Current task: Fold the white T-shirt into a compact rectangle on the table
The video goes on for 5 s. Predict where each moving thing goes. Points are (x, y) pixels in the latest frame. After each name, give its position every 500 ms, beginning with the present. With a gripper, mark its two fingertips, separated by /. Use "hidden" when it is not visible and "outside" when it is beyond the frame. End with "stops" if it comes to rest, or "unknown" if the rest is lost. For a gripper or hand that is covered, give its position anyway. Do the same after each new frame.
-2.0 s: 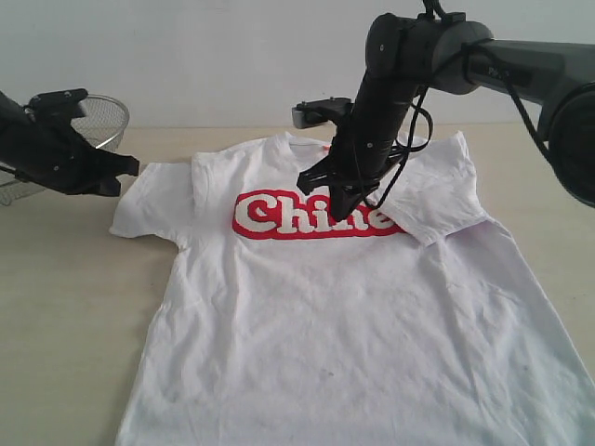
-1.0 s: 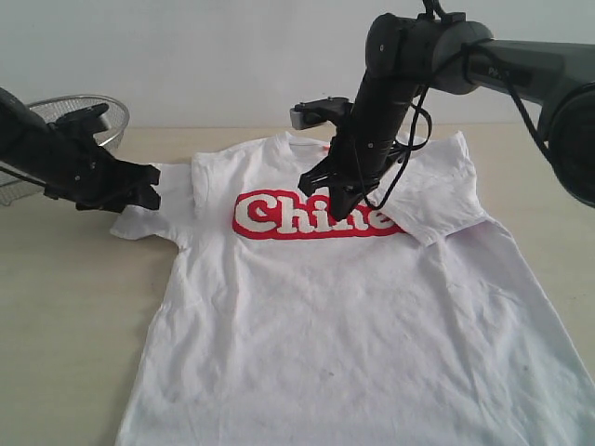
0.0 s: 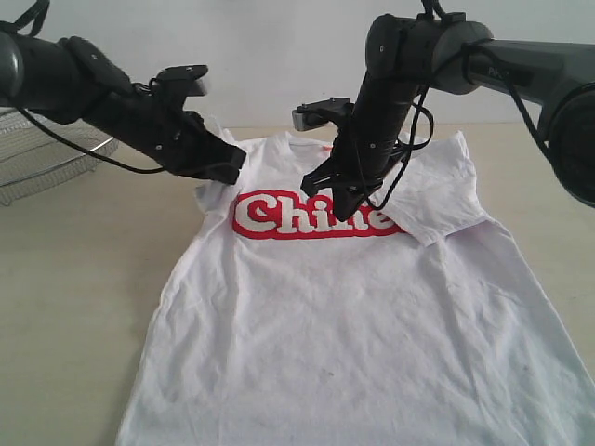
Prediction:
white T-shirt: (349, 314) (351, 316) (351, 316) (351, 316) (351, 316) (357, 317) (363, 318) (363, 318) (346, 317) stops
robot's left gripper: (231, 177)/(234, 177) (248, 217)/(250, 218) (220, 172)/(249, 190) (166, 132)/(169, 133) (147, 138)/(149, 139) (160, 139)/(163, 139) (178, 147)/(180, 147) (178, 147)/(180, 147) (175, 146)/(177, 147) (172, 145)/(174, 145) (193, 172)/(196, 172)
robot's right gripper: (339, 216)/(339, 216) (335, 207)/(335, 207) (276, 184)/(276, 184) (258, 193)/(258, 193) (224, 222)/(224, 222) (305, 227)/(305, 227) (266, 191)/(266, 191) (251, 227)/(251, 227) (199, 243)/(199, 243) (246, 163)/(246, 163) (280, 173)/(289, 172)

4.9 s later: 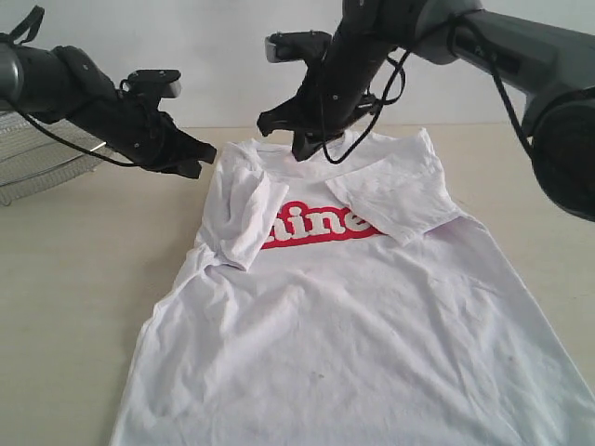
robot's left gripper: (196, 171)/(199, 171) (184, 163)/(187, 163) (184, 163)/(187, 163) (184, 164)/(187, 164) (184, 164)/(187, 164) (184, 164)/(187, 164) (184, 164)/(187, 164) (202, 170)/(204, 170) stops
robot's right gripper: (296, 155)/(296, 155) (244, 184)/(272, 189) (250, 192)/(266, 196) (261, 189)/(261, 189) (298, 187)/(298, 187) (319, 245)/(319, 245) (323, 205)/(323, 205) (270, 234)/(270, 234) (307, 231)/(307, 231) (273, 225)/(310, 223) (301, 226)/(301, 226)

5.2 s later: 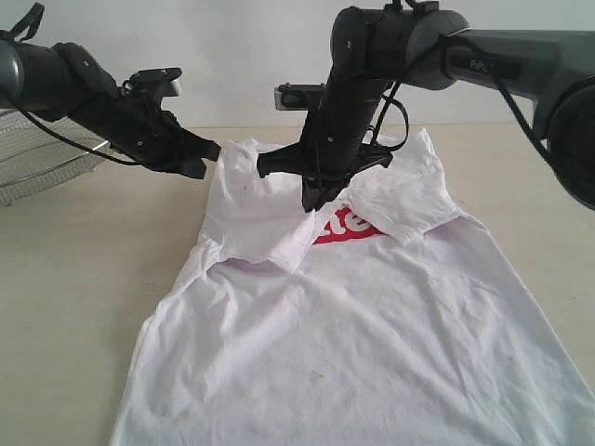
robot's left gripper: (202, 172)/(205, 172) (204, 178)/(206, 178) (240, 161)/(243, 162) (235, 145)/(242, 149) (224, 115)/(240, 130) (226, 130)/(242, 154) (240, 146)/(250, 173) (247, 158)/(253, 178) (238, 161)/(239, 164) (212, 154)/(214, 156) (246, 169)/(248, 171)
robot's right gripper: (306, 210)/(306, 210) (335, 209)/(359, 200) (373, 188)/(373, 188) (361, 195)/(361, 195) (367, 242)/(368, 242) (364, 251)/(364, 251) (362, 257)/(362, 257) (358, 267)/(358, 267) stops

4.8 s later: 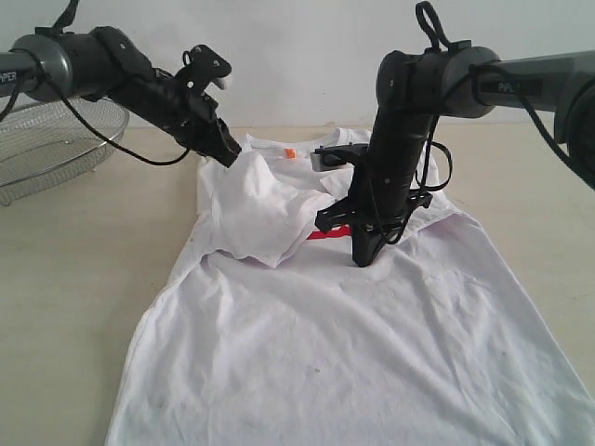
robot's left gripper: (237, 147)/(239, 149) (231, 183)/(233, 184) (195, 176)/(197, 177) (184, 154)/(187, 156) (233, 188)/(235, 189) (218, 223)/(221, 224) (186, 226)/(188, 227) (154, 221)/(156, 223) (148, 176)/(150, 177) (179, 295)/(182, 296) (172, 304)/(176, 305)
robot's right gripper: (362, 267)/(362, 267) (362, 267)/(362, 267) (363, 267)/(363, 267) (363, 267)/(363, 267) (363, 267)/(363, 267) (363, 267)/(363, 267) (363, 266)/(363, 266) (363, 267)/(363, 267) (362, 244)/(362, 244) (261, 176)/(261, 176) (245, 203)/(245, 203)

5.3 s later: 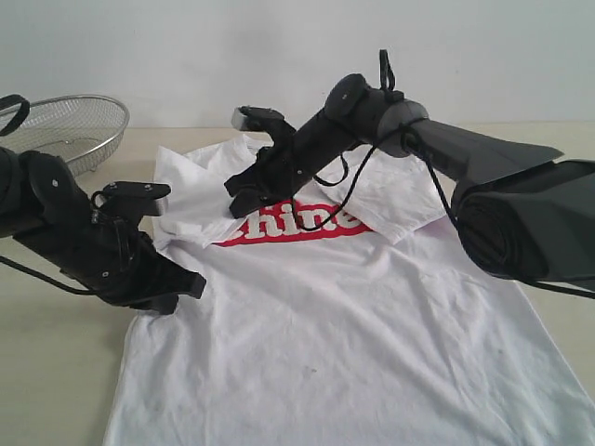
white T-shirt: (332, 310) (331, 309) (322, 308) (322, 308) (322, 308) (322, 308) (321, 308) (319, 308) (311, 304) (297, 290) (296, 256)
robot's left gripper: (170, 307)/(173, 308) (158, 309)/(161, 309) (139, 270)/(143, 271) (81, 256)/(85, 257) (50, 366)/(54, 366) (59, 409)/(63, 409) (113, 393)/(116, 393) (123, 370)/(127, 371) (123, 366)/(126, 367) (121, 360)/(125, 360) (134, 354)/(138, 355)
robot's right gripper: (233, 211)/(233, 211) (249, 197)/(249, 197) (271, 162)/(271, 162) (436, 61)/(436, 61) outside outside (583, 439)/outside outside outside (443, 296)/(444, 296) (421, 169)/(421, 170)

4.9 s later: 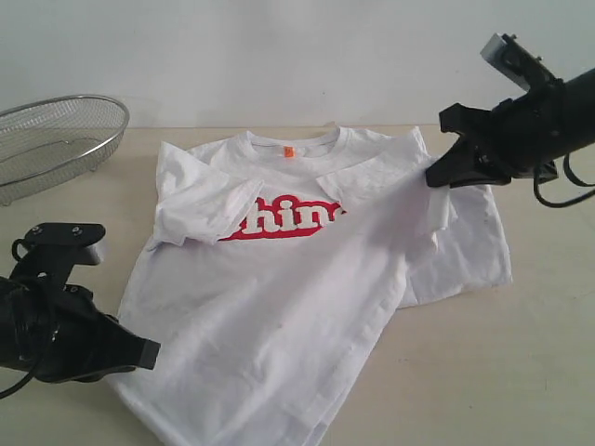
white T-shirt: (297, 260) (296, 240) (295, 224) (295, 224) (294, 224) (293, 224) (291, 223) (290, 222) (286, 210) (282, 197) (280, 196)
robot's left gripper: (133, 358)/(136, 358) (135, 342)/(139, 342) (135, 338)/(138, 338) (140, 323)/(143, 324) (201, 322)/(203, 324) (212, 306)/(231, 337) (218, 287)/(226, 339) (215, 290)/(220, 338) (235, 283)/(236, 287) (177, 156)/(179, 159) (188, 147)/(191, 149)
robot's right gripper: (429, 180)/(430, 180) (385, 101)/(385, 101) (367, 110)/(389, 121) (396, 129)/(397, 129) (422, 199)/(422, 199) (415, 218)/(415, 218) (408, 217)/(408, 217) stops

